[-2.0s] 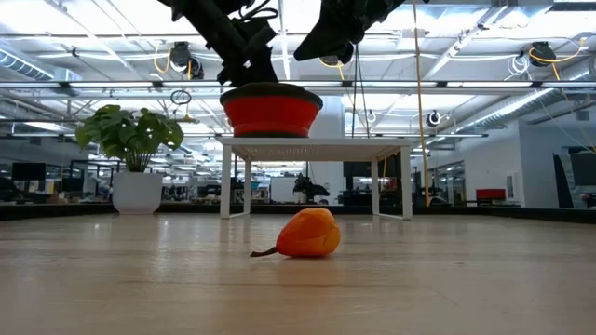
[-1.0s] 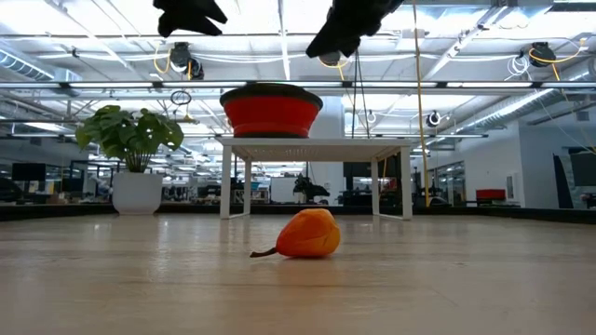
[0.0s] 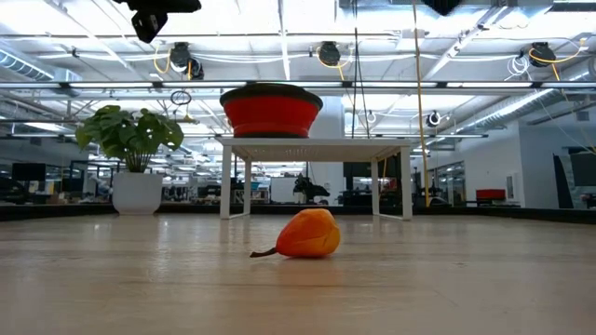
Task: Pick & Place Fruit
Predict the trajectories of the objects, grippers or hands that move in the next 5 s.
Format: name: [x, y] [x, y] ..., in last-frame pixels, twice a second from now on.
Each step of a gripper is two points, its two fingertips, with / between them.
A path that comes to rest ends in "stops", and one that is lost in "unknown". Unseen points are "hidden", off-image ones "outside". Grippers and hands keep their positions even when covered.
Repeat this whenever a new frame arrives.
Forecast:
robot's right gripper: outside outside outside outside outside outside outside outside/[591, 163] outside/[422, 10] outside outside

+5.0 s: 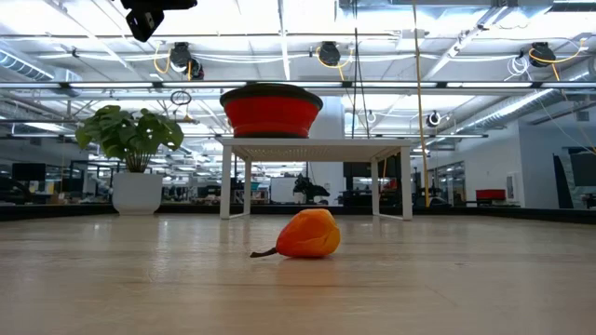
small red stemmed fruit: hidden hidden hidden hidden [351, 16] [337, 33] [308, 27] [296, 31] [301, 37] stops
robot's left gripper: [196, 2]/outside [196, 2]/outside [196, 2]/outside [196, 2]/outside [199, 7]/[199, 5] [207, 16]/[207, 14] [221, 8]/[222, 5] [254, 4]/outside [293, 21]/[305, 4] [289, 28]/[302, 16] [295, 24]/[299, 20]
robot's right gripper: outside outside outside outside [340, 15]/[340, 20] [337, 32]/[338, 37] [303, 27]/[304, 31] [290, 37]/[291, 39] [298, 44]/[301, 41] [299, 44]/[302, 41] [296, 37]/[299, 35]

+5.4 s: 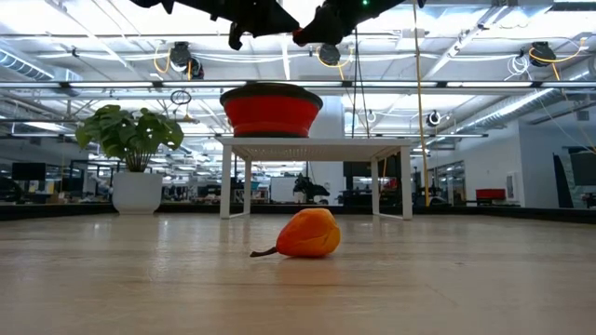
small red stemmed fruit: [300, 38] [298, 42] [288, 56] [273, 62] [268, 68] hidden hidden hidden hidden hidden hidden
robot's left gripper: [297, 25]/[297, 25] [295, 28]/[295, 28] [287, 46]/[287, 46] [272, 47]/[272, 47] [269, 64]/[269, 64] [273, 86]/[273, 86] [270, 95]/[270, 95] [269, 93]/[275, 89] [249, 42]/[257, 30] outside outside
robot's right gripper: [296, 37]/[299, 35] [297, 48]/[303, 45] [304, 50]/[311, 49] [312, 32]/[313, 33] [312, 8]/[312, 9] [319, 7]/[319, 7] [319, 7]/[319, 7] [320, 8]/[320, 8] [336, 15]/[336, 15] [392, 15]/[392, 15] [437, 14]/[437, 14]

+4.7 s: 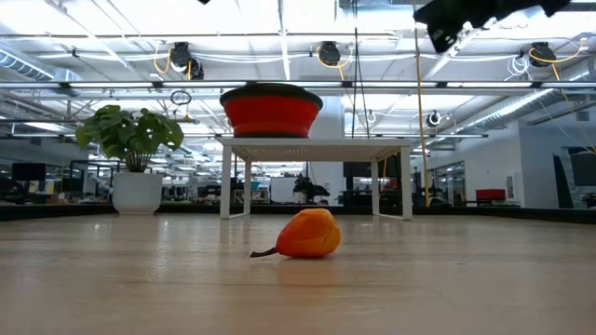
orange toy pear: [307, 234] [307, 234] [307, 234] [307, 234] [307, 234] [307, 234] [307, 234] [309, 231] [326, 175] [363, 2] hidden
robot's left gripper: outside outside [349, 28]/[350, 26] [317, 140]/[323, 122] [298, 181]/[311, 161] [322, 197]/[340, 186] [313, 235]/[325, 239] [315, 239]/[323, 242] [339, 196]/[348, 191] outside outside
robot's right gripper: [414, 16]/[414, 16] [441, 13]/[441, 13] [452, 17]/[452, 17] stops

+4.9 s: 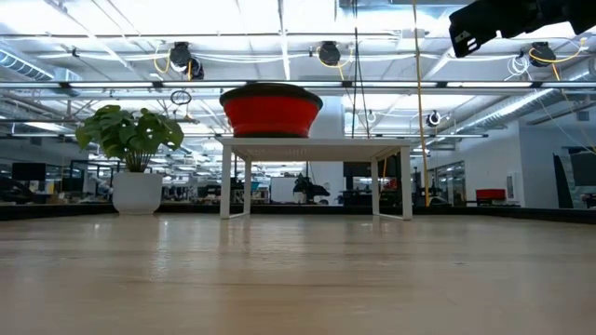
orange toy pear: hidden hidden hidden hidden hidden [335, 23] [290, 53] [263, 71] hidden hidden hidden
robot's left gripper: outside outside outside outside outside [331, 25]/[338, 9] [287, 39]/[294, 33] [256, 86]/[262, 83] [253, 92]/[257, 90] stops
robot's right gripper: [452, 18]/[452, 18] [452, 18]/[452, 18] [452, 18]/[452, 18] [452, 18]/[452, 18] [451, 18]/[451, 18] [450, 19]/[450, 19] [450, 19]/[450, 19] [450, 20]/[450, 20] [450, 20]/[450, 20] [443, 27]/[443, 27] [444, 27]/[444, 27]

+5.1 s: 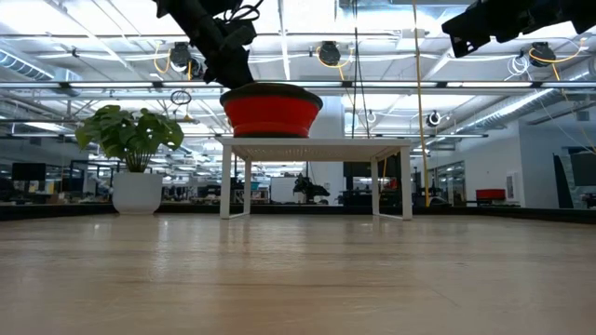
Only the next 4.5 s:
robot's left gripper: [252, 97]/[256, 94] [251, 98]/[255, 95] [248, 101]/[255, 96] [260, 38]/[267, 28] outside outside outside outside outside outside
robot's right gripper: [444, 27]/[443, 27] [444, 27]/[444, 27] [444, 27]/[444, 27] [444, 26]/[444, 26] [467, 3]/[467, 3] outside outside outside outside outside

